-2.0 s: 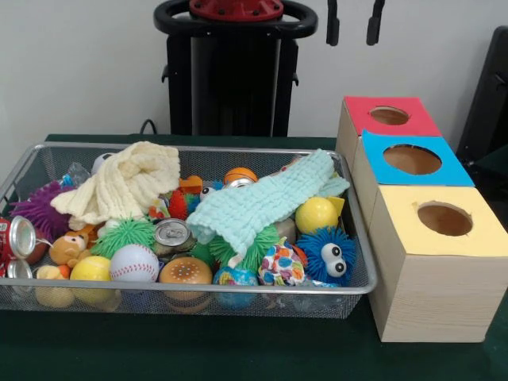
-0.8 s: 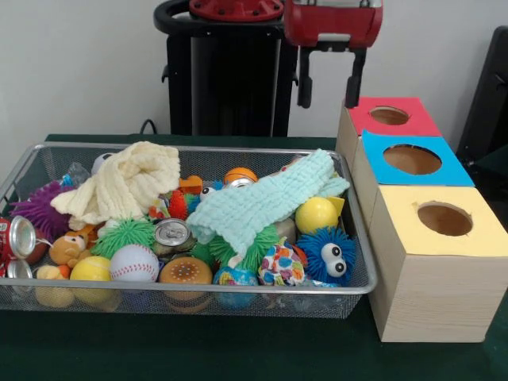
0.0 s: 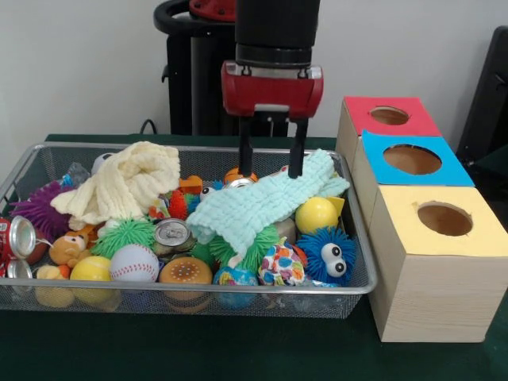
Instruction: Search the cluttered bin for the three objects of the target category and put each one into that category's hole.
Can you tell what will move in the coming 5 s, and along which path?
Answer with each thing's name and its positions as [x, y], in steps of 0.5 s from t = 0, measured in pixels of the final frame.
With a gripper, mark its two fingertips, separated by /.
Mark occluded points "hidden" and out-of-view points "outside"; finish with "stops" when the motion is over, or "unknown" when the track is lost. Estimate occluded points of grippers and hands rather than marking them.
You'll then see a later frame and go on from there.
gripper: [284, 176]/[247, 176] [302, 215]/[266, 217] [315, 253]/[279, 256] [316, 277]/[283, 281] [317, 284]/[284, 288] [317, 284]/[284, 288] [318, 285]/[285, 289] [318, 285]/[285, 289] [322, 285]/[288, 289] [346, 284]/[313, 287] [367, 276]/[335, 279]

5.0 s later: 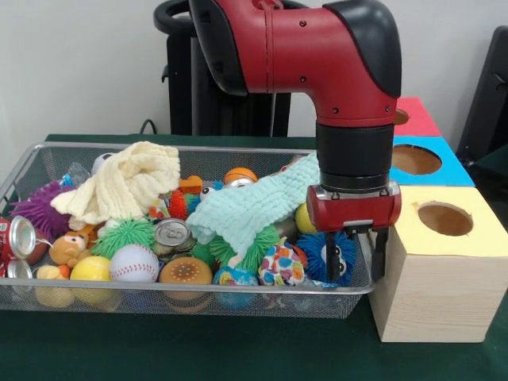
crushed clear plastic bottle: [317, 294] [317, 294] [317, 294] [317, 294] [317, 294] [322, 291] [330, 287] [335, 283] [336, 282] [336, 280] [335, 277]
gripper: [367, 276]/[335, 279] [354, 268]/[323, 270] [319, 264]/[289, 264] [303, 279]/[274, 279] [304, 292]/[274, 293] [307, 291]/[276, 293] [324, 285]/[292, 289] [336, 280]/[305, 287] [336, 280]/[305, 286] [337, 276]/[306, 282] [322, 276]/[304, 278]

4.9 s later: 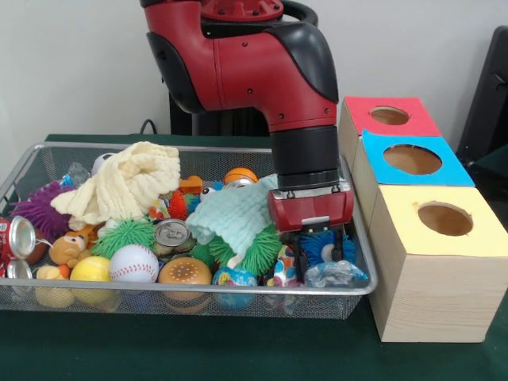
crushed clear plastic bottle: [336, 279] [334, 271] [336, 268] [338, 259] [338, 253] [332, 265] [329, 271] stops
gripper: [330, 275]/[304, 280] [311, 275]/[310, 275] [312, 270]/[312, 270] [315, 252]/[315, 252] [319, 229]/[319, 229] [307, 218]/[307, 218] [283, 218]/[283, 218] [280, 223]/[280, 223] [317, 225]/[284, 228] [329, 230]/[296, 234] [334, 243]/[299, 251]

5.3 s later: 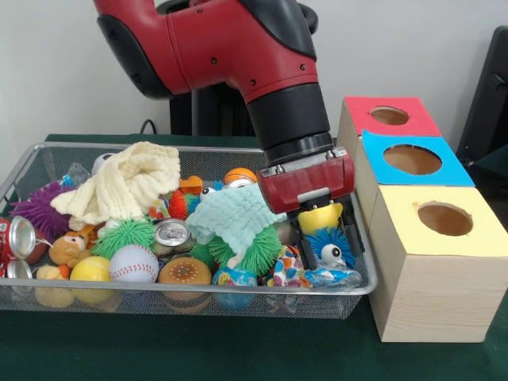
gripper: [350, 256]/[315, 266] [371, 269]/[339, 281] [371, 270]/[341, 283] [368, 272]/[338, 285] [362, 274]/[331, 286] [358, 275]/[330, 285] [356, 276]/[329, 286] [354, 278]/[326, 287] [324, 279]/[294, 286] [287, 279]/[255, 285] [278, 284]/[245, 290]

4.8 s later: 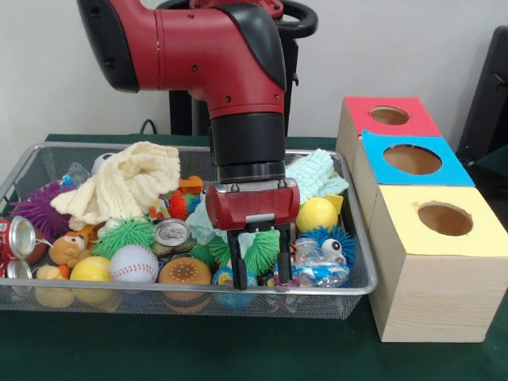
gripper: [277, 281]/[245, 287] [279, 285]/[246, 293] [304, 270]/[271, 281] [341, 248]/[311, 261] [338, 255]/[309, 268] [331, 258]/[303, 269] [330, 256]/[302, 266] [324, 253]/[296, 263] [318, 257]/[289, 266] [301, 269]/[272, 278] [304, 279]/[274, 289]

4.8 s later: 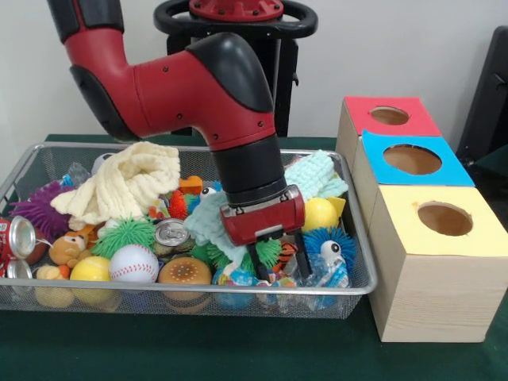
crushed clear plastic bottle: [318, 273] [324, 272] [329, 270] [330, 270] [330, 270] [330, 270] [326, 269] [309, 264] [306, 264] [309, 268] [313, 268]
gripper: [300, 277]/[270, 287] [321, 275]/[291, 287] [352, 253]/[324, 266] [359, 249]/[330, 261] [359, 249]/[331, 260] [358, 248]/[330, 259] [348, 249]/[320, 259] [315, 251]/[286, 259] [309, 259]/[280, 267] [308, 275]/[288, 281] [306, 276]/[292, 279]

